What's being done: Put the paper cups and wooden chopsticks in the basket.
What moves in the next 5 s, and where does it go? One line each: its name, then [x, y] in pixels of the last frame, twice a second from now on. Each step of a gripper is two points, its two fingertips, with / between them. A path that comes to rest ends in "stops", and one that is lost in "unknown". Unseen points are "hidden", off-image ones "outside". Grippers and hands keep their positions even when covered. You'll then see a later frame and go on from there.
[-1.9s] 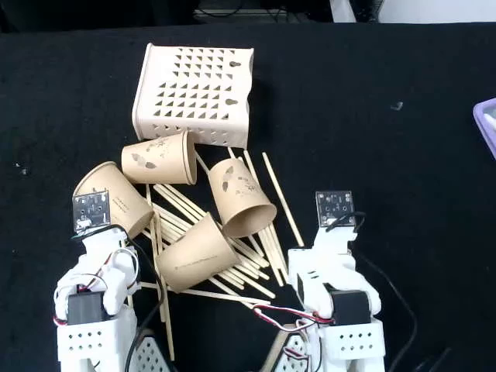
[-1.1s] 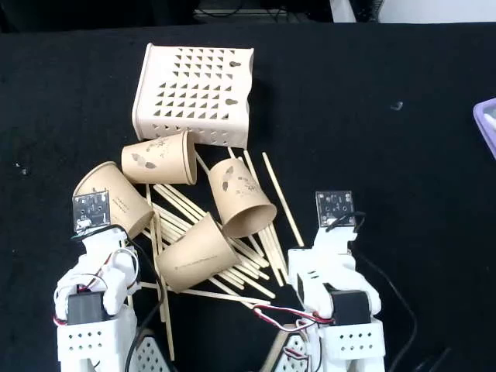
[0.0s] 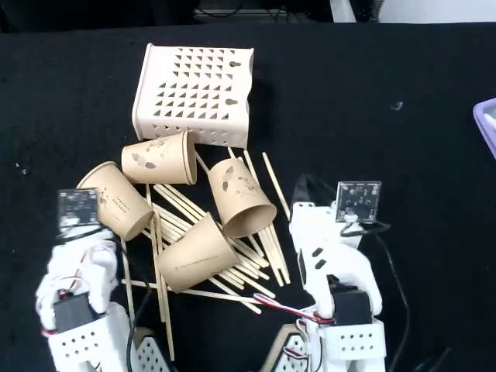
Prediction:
beige perforated basket: [194, 96] [194, 96] [194, 96] [193, 96] [193, 95] [192, 94] [133, 71] [96, 70] [96, 70] [96, 70] [111, 68]
left gripper: [93, 232]/[84, 232] [89, 176]/[72, 180] [85, 119]/[60, 128] [92, 84]/[61, 94] [116, 81]/[83, 88] [139, 77]/[105, 81] [85, 93]/[60, 99] [37, 101]/[14, 112] [5, 51]/[0, 70] [62, 43]/[39, 58] [83, 45]/[59, 56]
right gripper: [303, 177]/[312, 177] [310, 144]/[320, 145] [318, 111]/[329, 112] [320, 101]/[332, 102] [315, 125]/[325, 126] [309, 149]/[319, 149] stops

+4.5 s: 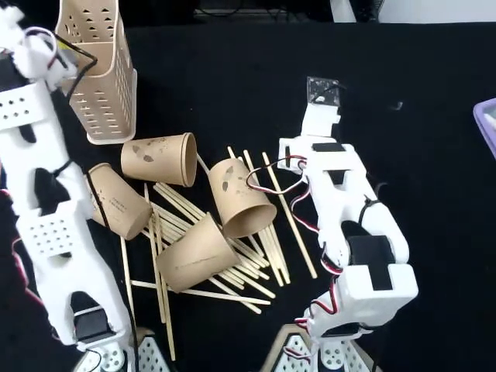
beige perforated basket: [96, 70] [111, 68] [126, 66] [126, 66] [129, 67] [156, 80] [171, 87] [173, 85] [174, 84] [178, 90] [189, 111]
left gripper: [62, 43]/[39, 58] [83, 45]/[59, 56] [103, 47]/[79, 54] [100, 46]/[82, 52] [91, 55]/[80, 60] [110, 69]/[99, 71] [125, 72]/[110, 74] [130, 69]/[109, 72] [136, 65]/[109, 70] [134, 77]/[116, 78] [140, 104]/[128, 104]

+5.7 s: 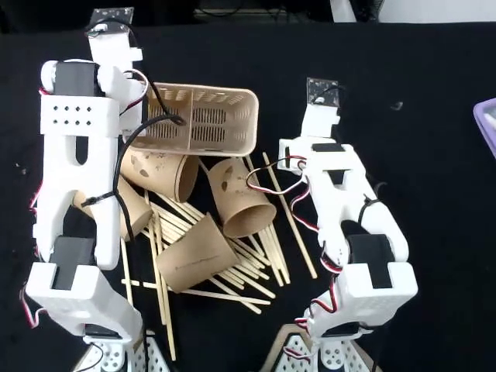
beige perforated basket: [192, 119] [173, 109] [174, 98] [175, 89] stops
brown paper cup: [240, 197] [245, 192] [243, 194] [242, 196] [242, 196] [242, 196] [242, 196] [240, 198] [237, 204] [253, 193] [238, 99]
brown paper cup: [111, 202] [104, 209] [101, 214] [98, 217] stops
left gripper: [139, 115]/[129, 114] [133, 91]/[107, 97] [117, 72]/[88, 80] [96, 64]/[66, 75] [73, 113]/[44, 125] [101, 168]/[72, 188] [102, 175]/[78, 196] stops
right gripper: [308, 152]/[318, 152] [308, 152]/[318, 152] [308, 154]/[317, 154] [305, 160]/[315, 159] [289, 181]/[302, 173] [270, 210]/[290, 192] [263, 216]/[284, 194] [260, 213]/[277, 195] [256, 212]/[265, 202] [269, 189]/[277, 182] [259, 93]/[268, 87]

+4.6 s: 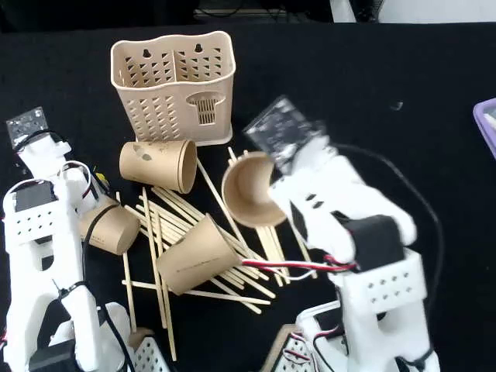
brown paper cup: [257, 190] [234, 77] [221, 34] [210, 45] [201, 68] stops
brown paper cup: [197, 256] [197, 256] [197, 256] [197, 256] [197, 256] [197, 256] [197, 256] [195, 257] [188, 260] [249, 269] [289, 271]
right gripper: [273, 183]/[281, 177] [255, 70]/[265, 65] [243, 30]/[253, 25] [238, 29]/[254, 23] [252, 51]/[277, 42] [263, 120]/[287, 109] [237, 205]/[258, 188] [213, 246]/[231, 230] [210, 249]/[220, 243] [266, 261]/[275, 257] [306, 259]/[315, 258]

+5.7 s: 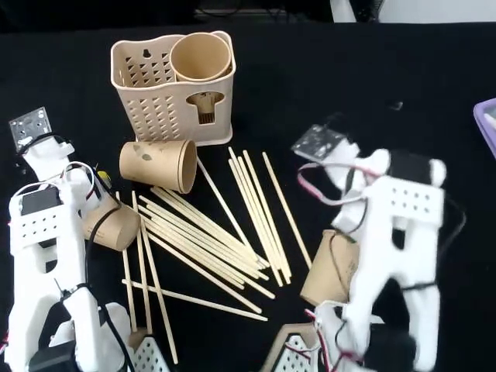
brown paper cup: [332, 270] [332, 270] [330, 269] [329, 266] [343, 265] [340, 263] [341, 265] [341, 267] [372, 225] [363, 227] [381, 205]
right gripper: [353, 252]/[363, 256] [354, 250]/[370, 258] [352, 251]/[373, 261] [347, 250]/[374, 260] [339, 252]/[370, 260] [354, 251]/[375, 260] [355, 255]/[371, 261] [356, 258]/[367, 262] [360, 239]/[370, 236] [352, 240]/[362, 236] [369, 216]/[379, 212]

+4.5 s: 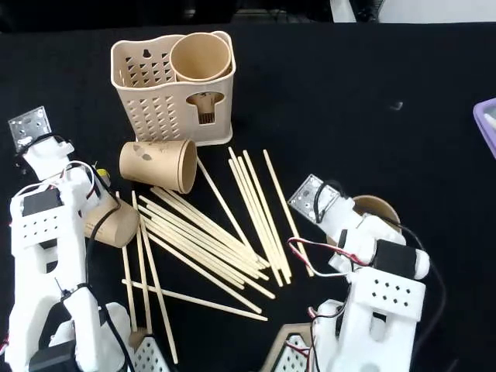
brown paper cup: [363, 227] [381, 205] [318, 101] [226, 45] [216, 48] [214, 50] [212, 49] [209, 42] [211, 41] [215, 45] [215, 42]
right gripper: [352, 240]/[362, 236] [369, 216]/[379, 212] [283, 121]/[301, 115] [199, 60]/[217, 58] [187, 56]/[202, 52] [188, 54]/[202, 50] [185, 53]/[198, 48] [170, 51]/[185, 45] [171, 37]/[186, 33] [190, 28]/[204, 25] [186, 42]/[200, 36]

